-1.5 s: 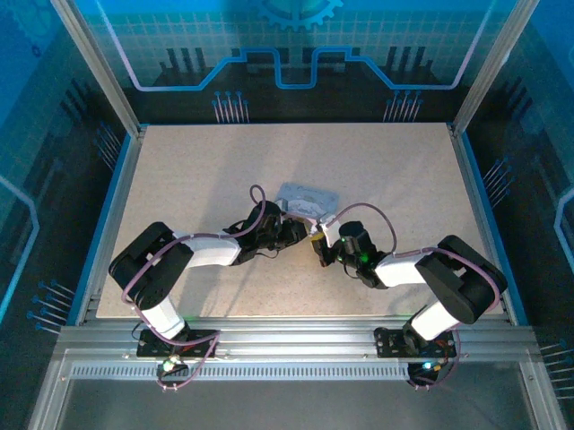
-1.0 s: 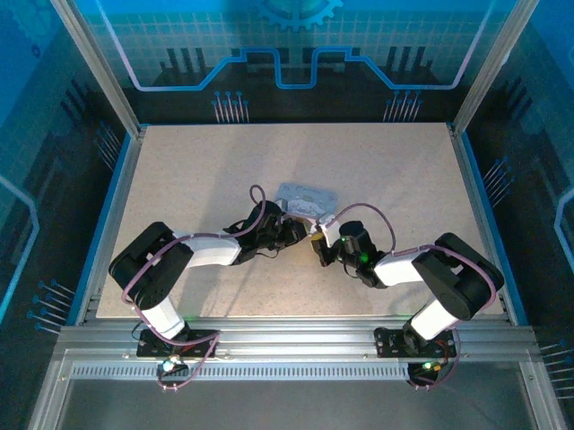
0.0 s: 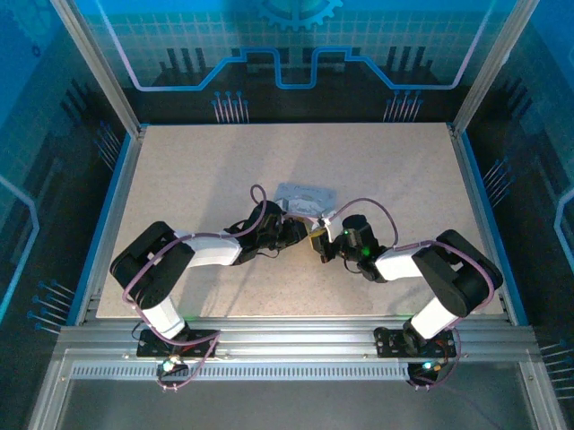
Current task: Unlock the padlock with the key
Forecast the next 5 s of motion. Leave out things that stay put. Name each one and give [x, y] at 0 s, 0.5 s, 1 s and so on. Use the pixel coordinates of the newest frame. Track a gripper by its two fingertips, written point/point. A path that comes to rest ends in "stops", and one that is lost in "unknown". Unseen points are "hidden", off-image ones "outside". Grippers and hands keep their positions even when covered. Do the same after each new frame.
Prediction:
small silver key: [309, 234] [312, 236] [315, 239] [313, 240] [308, 244] stops
robot's left gripper: [304, 234]/[307, 233] [305, 235]/[308, 234] [307, 240]/[314, 237] [300, 247]/[314, 241] [289, 248]/[301, 241] [292, 246]/[301, 238] [292, 248]/[300, 240] [295, 247]/[300, 241] [296, 245]/[300, 242] stops
robot's right gripper: [311, 236]/[311, 236] [312, 237]/[313, 237] [315, 242]/[315, 242] [315, 242]/[315, 242] [310, 247]/[310, 246] [307, 248]/[308, 248] [305, 249]/[305, 249] [303, 249]/[303, 249] [301, 249]/[302, 250] [300, 250]/[308, 250] [310, 247]/[329, 235]

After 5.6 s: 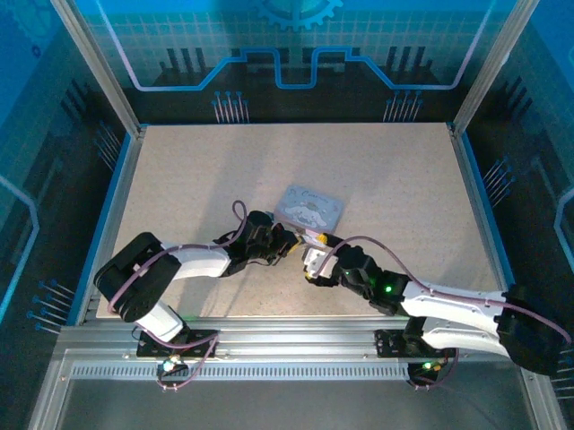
robot's left gripper: [298, 242]/[298, 242] [298, 240]/[298, 240] [298, 240]/[298, 240] [298, 240]/[298, 240] [298, 239]/[298, 239] [299, 236]/[299, 236] [298, 236]/[298, 236] [295, 241]/[296, 238] [289, 242]/[298, 230] [271, 237]/[284, 223] [261, 239]/[277, 226]
robot's right gripper: [308, 264]/[318, 239] [305, 262]/[310, 242] [306, 249]/[309, 237] [304, 244]/[306, 239] [305, 241]/[305, 240] [305, 239]/[306, 238] [304, 239]/[304, 238] [300, 243]/[300, 242] [299, 245]/[299, 245] [303, 246]/[303, 245] [307, 251]/[307, 251]

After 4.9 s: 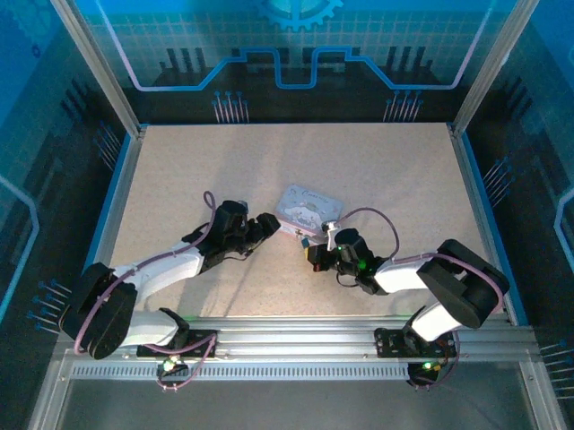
blue and pink tin box: [309, 211] [310, 211] [310, 212] [310, 212] [304, 208] [296, 212] stops
robot's left gripper: [262, 239]/[277, 225] [254, 235]/[272, 220] [259, 208]/[281, 198] [267, 210]/[289, 202] [264, 221]/[284, 213] [262, 231]/[280, 222] stops
robot's right gripper: [307, 250]/[308, 250] [307, 252]/[309, 252] [309, 252]/[317, 252] [308, 242]/[319, 241] [310, 231]/[321, 230] [315, 231]/[325, 229] [308, 240]/[319, 236] [299, 236]/[309, 232] [298, 235]/[306, 232] stops

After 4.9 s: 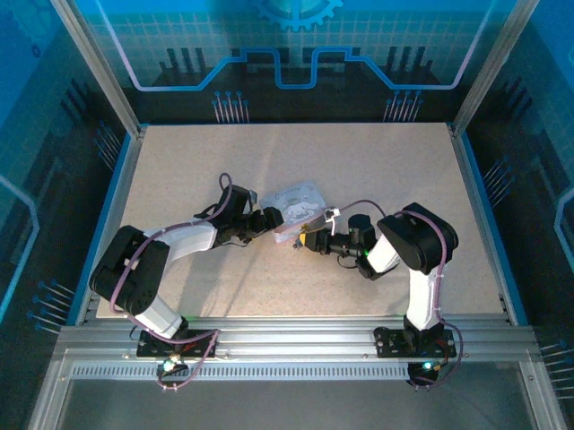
small blue padlock: [300, 240] [300, 239] [303, 239] [307, 238] [310, 237] [313, 236] [318, 233] [324, 251] [336, 277] [342, 290] [340, 286]
small silver key: [296, 246] [296, 245] [299, 246] [303, 245] [305, 244] [308, 242] [313, 240] [321, 259] [336, 285] [344, 298] [342, 294]
robot's left gripper: [262, 231]/[280, 222] [262, 231]/[280, 222] [263, 231]/[281, 222] [265, 232]/[282, 223] [265, 234]/[283, 225] [265, 234]/[283, 226] [256, 239]/[279, 229] [241, 234]/[265, 225] [237, 243]/[261, 234] stops
robot's right gripper: [301, 236]/[305, 235] [303, 234]/[304, 234] [306, 233]/[306, 233] [310, 233]/[310, 233] [313, 232]/[314, 232] [317, 231]/[317, 231] [322, 229]/[322, 229] [328, 238]/[329, 238] [342, 280]/[343, 280] [344, 282]/[344, 282] [337, 279]/[337, 279]

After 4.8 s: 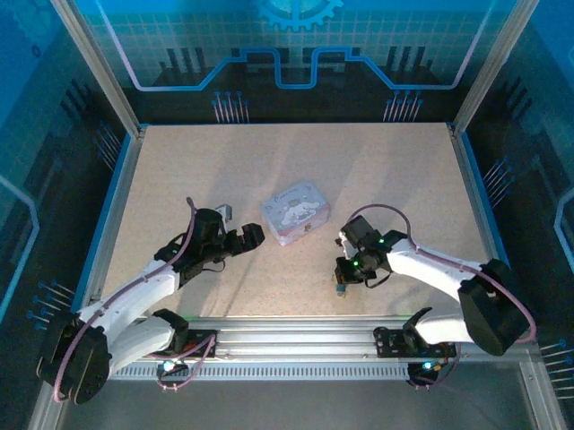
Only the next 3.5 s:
robot's left gripper: [237, 243]/[261, 234] [236, 245]/[260, 236] [226, 233]/[251, 224] [188, 211]/[221, 205] [178, 214]/[212, 211] [185, 214]/[216, 212] [184, 206]/[216, 205] [189, 204]/[219, 204]
robot's right gripper: [339, 279]/[340, 279] [333, 278]/[340, 277] [345, 249]/[357, 247] [366, 224]/[398, 220] [381, 217]/[412, 217] [373, 210]/[403, 207] [369, 208]/[398, 202] [368, 201]/[397, 195]

